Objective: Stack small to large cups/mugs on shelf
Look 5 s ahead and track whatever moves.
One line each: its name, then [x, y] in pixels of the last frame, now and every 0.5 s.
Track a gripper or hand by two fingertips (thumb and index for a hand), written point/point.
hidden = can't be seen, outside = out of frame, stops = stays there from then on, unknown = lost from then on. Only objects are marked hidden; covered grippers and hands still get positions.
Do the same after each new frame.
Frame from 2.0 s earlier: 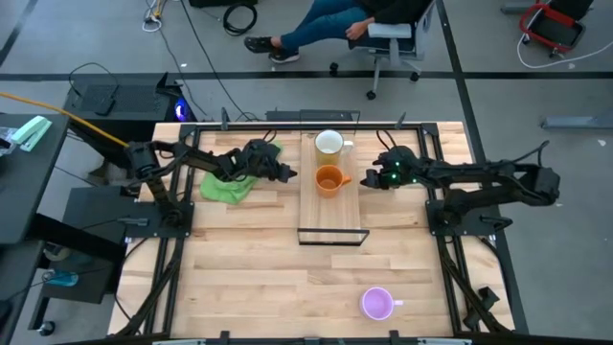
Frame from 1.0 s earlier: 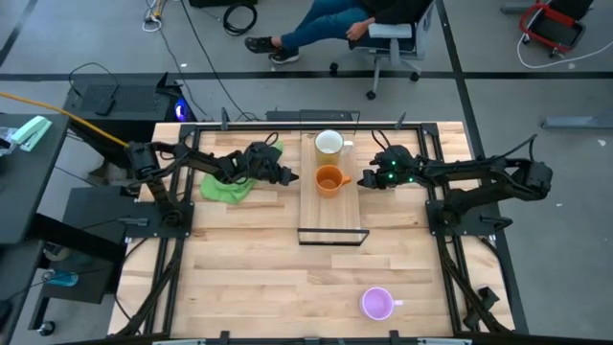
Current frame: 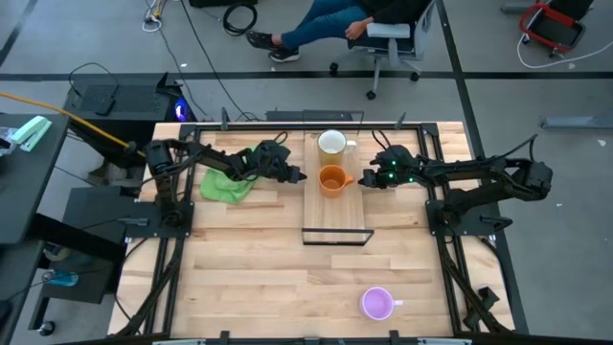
wooden shelf with black frame: [334, 187] [332, 188] [331, 191] [332, 195] [332, 200] [332, 204] stops
yellow mug with white interior: [332, 148] [331, 149] [331, 151] [331, 156] [331, 160] [331, 164] stops
orange mug: [333, 181] [332, 182] [331, 185] [332, 190] [332, 194] [331, 199] stops
person's hand: [348, 31]/[347, 35] [350, 32]/[349, 36] [351, 31]/[351, 35] [356, 22]/[354, 27] [361, 21]/[359, 26] [366, 25]/[365, 31] [369, 29]/[369, 35] [366, 32]/[370, 38] outside [262, 7]/[267, 12] outside
robot's left gripper: [304, 177]/[307, 178] [304, 181]/[307, 182] [305, 188]/[308, 189] [306, 195]/[309, 196] [307, 203]/[309, 205] [305, 205]/[308, 207] [301, 202]/[306, 205] [301, 201]/[305, 204] [299, 197]/[304, 200] [299, 195]/[304, 198] [291, 183]/[296, 187]
robot's right gripper: [358, 182]/[361, 182] [358, 185]/[360, 185] [357, 188]/[359, 188] [357, 193]/[358, 193] [358, 200]/[360, 200] [358, 203]/[360, 203] [357, 201]/[359, 201] [357, 201]/[361, 200] [357, 201]/[361, 200] [364, 196]/[367, 195] [368, 196]/[371, 195]

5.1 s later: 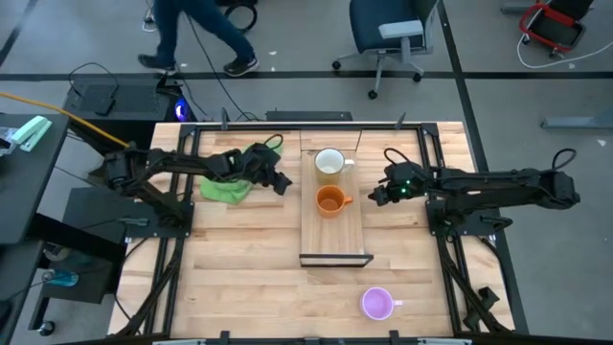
robot's left gripper: [287, 180]/[292, 183] [263, 165]/[269, 169] [255, 154]/[261, 157] [251, 149]/[257, 152] [251, 149]/[257, 152] stops
robot's right gripper: [368, 197]/[371, 196] [371, 202]/[374, 201] [378, 195]/[379, 193] [415, 181]/[411, 177] [412, 218]/[408, 215] [407, 261]/[403, 256] [399, 294]/[398, 289] [398, 292]/[398, 287] [391, 284]/[392, 279] [394, 292]/[394, 287] [393, 295]/[394, 288]

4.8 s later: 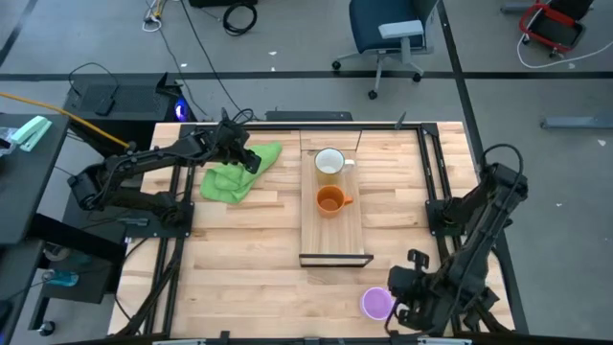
purple mug: [377, 304] [377, 304] [377, 304] [377, 304] [377, 304] [378, 304] [380, 305] [379, 294] [374, 260] [356, 219] [343, 214]
robot's right gripper: [396, 293]/[397, 288] [388, 296]/[389, 289] [386, 294]/[387, 287] [384, 294]/[386, 287] [384, 294]/[385, 287] [383, 294]/[384, 288] [382, 290]/[382, 289] [386, 291]/[386, 290] [386, 249]/[387, 249] [370, 193]/[370, 193] [346, 200]/[347, 199]

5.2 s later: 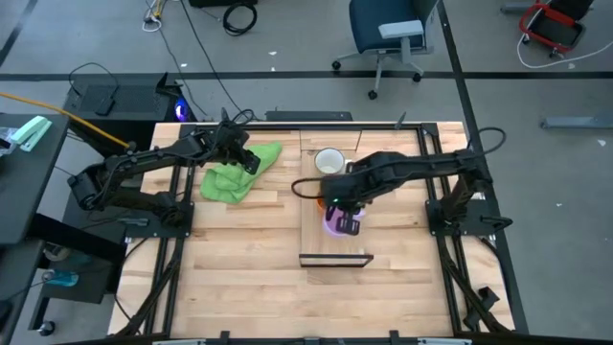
purple mug: [340, 220] [339, 226] [338, 231] [337, 236] stops
robot's right gripper: [342, 206]/[343, 206] [337, 218]/[337, 218] [340, 224]/[340, 223] [337, 225]/[337, 225] stops

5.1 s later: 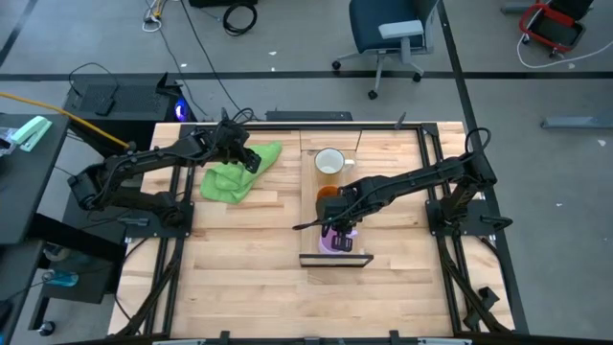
person's hand: outside outside outside outside outside outside [35, 19]/[36, 27] [109, 16]/[110, 23] outside outside outside
robot's left gripper: [252, 151]/[259, 155] [252, 151]/[259, 155] [252, 151]/[259, 155] [252, 151]/[259, 155] [252, 151]/[259, 155] [252, 151]/[259, 155] [252, 151]/[259, 155] [268, 163]/[273, 168] [275, 185]/[275, 195] [279, 210]/[280, 221] [251, 201]/[250, 212]
robot's right gripper: [335, 229]/[335, 227] [336, 230]/[336, 227] [334, 230]/[334, 226] [337, 228]/[337, 224] [347, 224]/[347, 219] [378, 216]/[377, 210] [397, 224]/[395, 218] [408, 248]/[405, 241] [431, 271]/[425, 265] [434, 283]/[428, 278] [445, 273]/[438, 268]

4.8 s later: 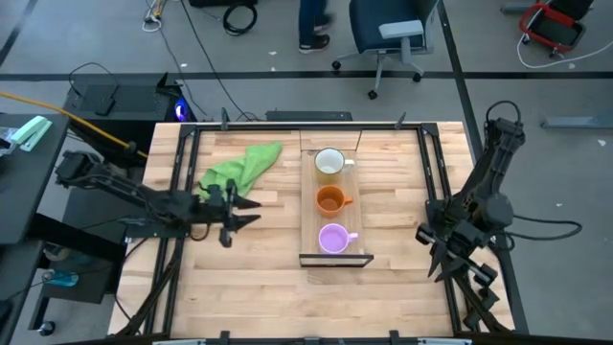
person's hand: outside outside outside outside outside outside outside [584, 111]/[573, 109] [594, 151]/[584, 147] outside outside
robot's left gripper: [262, 206]/[261, 216] [238, 197]/[236, 208] [225, 179]/[224, 190] [221, 179]/[221, 189] [229, 186]/[228, 196] [232, 189]/[231, 199] [235, 191]/[234, 201] [237, 186]/[239, 196] [234, 173]/[238, 183] stops
robot's right gripper: [435, 281]/[428, 276] [437, 237]/[431, 232] [457, 205]/[451, 199] [461, 202]/[455, 197] [433, 221]/[428, 216] [422, 229]/[418, 225] [415, 231]/[411, 226] [390, 210]/[389, 205] [383, 188]/[383, 183] stops

